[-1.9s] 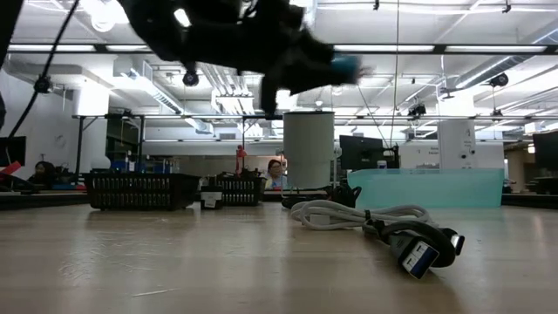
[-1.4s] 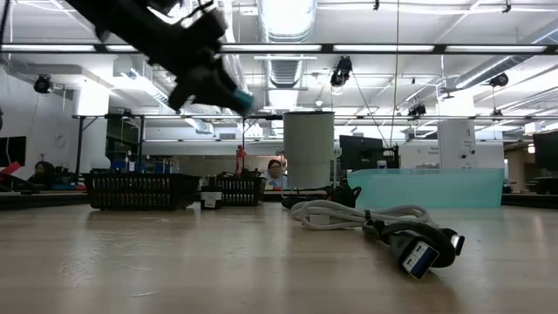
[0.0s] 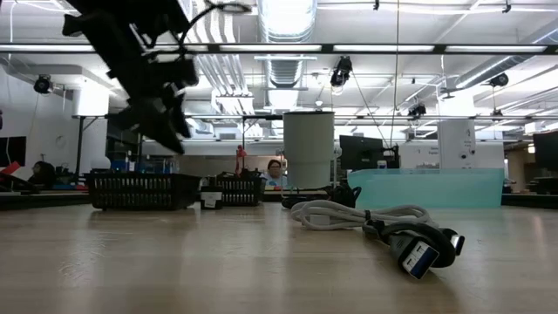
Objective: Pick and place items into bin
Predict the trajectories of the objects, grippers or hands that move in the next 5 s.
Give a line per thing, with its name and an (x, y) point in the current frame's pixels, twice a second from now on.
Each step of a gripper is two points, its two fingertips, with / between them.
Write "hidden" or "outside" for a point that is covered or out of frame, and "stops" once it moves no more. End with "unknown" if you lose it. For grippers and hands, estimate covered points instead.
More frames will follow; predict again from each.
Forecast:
black adapter with white label: (211, 198) (211, 198) (211, 198) (211, 198) (211, 198) (211, 198) (211, 198) (211, 198) (202, 190) (187, 176) (172, 162)
robot's left gripper: (189, 135)/(184, 149) (218, 150)/(210, 161) (218, 172)/(212, 184) (217, 181)/(210, 190) (216, 183)/(210, 190) (216, 184)/(211, 190) (214, 186)/(209, 192) (216, 185)/(212, 191) (218, 186)/(215, 190) (221, 166)/(217, 169) (189, 130)/(187, 133)

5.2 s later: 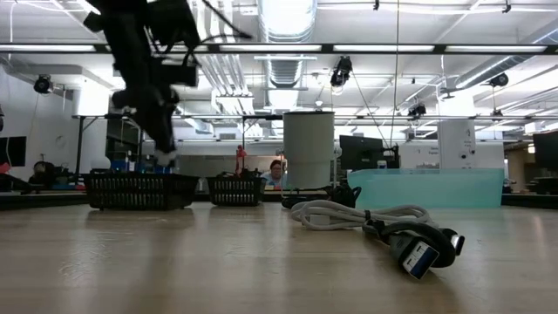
bundled white cable: (361, 216) (361, 216) (361, 216) (361, 216) (361, 216) (363, 212) (375, 188) (388, 140) (396, 124) (389, 145) hidden
robot's left gripper: (172, 146)/(169, 148) (172, 149)/(167, 157) (225, 129)/(220, 135) (225, 131)/(220, 137) (222, 133)/(217, 141) (221, 134)/(216, 142) stops
robot's right gripper: outside outside outside (408, 55)/(391, 66) (407, 175)/(385, 170) (407, 233)/(387, 224) (421, 232)/(419, 231) (406, 141)/(406, 141) (423, 124)/(424, 124) (399, 148)/(400, 148) (399, 149)/(403, 150)

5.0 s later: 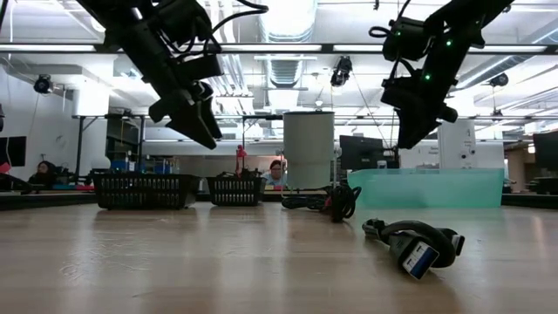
black cable with red tie: (341, 203) (341, 203) (335, 204) (329, 205) (323, 206) (323, 206) (323, 206) (323, 207) (338, 205) (367, 189) (392, 154)
robot's right gripper: (399, 149)/(403, 150) (359, 121)/(361, 127) (376, 127)/(358, 124) (348, 203)/(326, 189) (334, 214)/(318, 203) (316, 194)/(311, 190) (309, 193)/(290, 181) (323, 208)/(303, 199) (334, 225)/(322, 220) (348, 215)/(347, 215) (368, 122)/(367, 122)

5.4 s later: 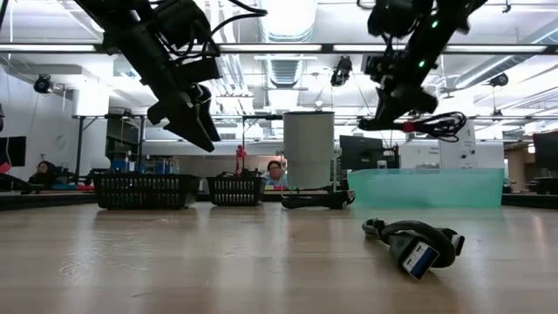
black cable with red tie: (412, 126) (404, 186) stops
bundled black cable: (317, 200) (317, 200) (317, 200) (324, 196) (330, 192) (340, 176) (378, 146) (427, 172) (431, 195) (425, 197) (425, 197)
robot's right gripper: (374, 130)/(374, 129) (375, 146)/(377, 142) (350, 146)/(344, 149) (333, 201)/(330, 196) (329, 212)/(327, 209) (349, 179)/(348, 178) (392, 126)/(392, 126) (416, 141)/(417, 138) (374, 120)/(369, 126) (392, 129)/(365, 133) (399, 208)/(357, 211)

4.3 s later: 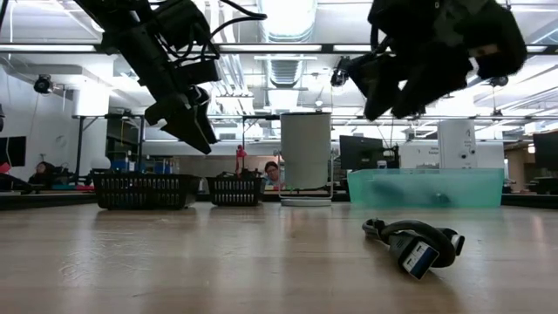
black USB cable with blue plug: (415, 245) (415, 245) (396, 243) (363, 216) (391, 129) (409, 118) (408, 187) (410, 188) stops
robot's left gripper: (214, 141)/(209, 150) (213, 141)/(209, 150) (213, 142)/(208, 150) (213, 142)/(208, 150) (213, 142)/(208, 150) (213, 142)/(208, 150) (213, 142)/(208, 150) (187, 134)/(185, 128) (105, 125)/(105, 92) outside outside
robot's right gripper: (388, 119)/(366, 121) (389, 173)/(353, 178) (395, 244)/(354, 243) (400, 221)/(399, 220) (416, 106)/(416, 106) (430, 113)/(430, 113) (414, 133)/(415, 131) (359, 117)/(364, 117) (347, 108)/(351, 109) (342, 114)/(345, 115) (330, 131)/(334, 131)

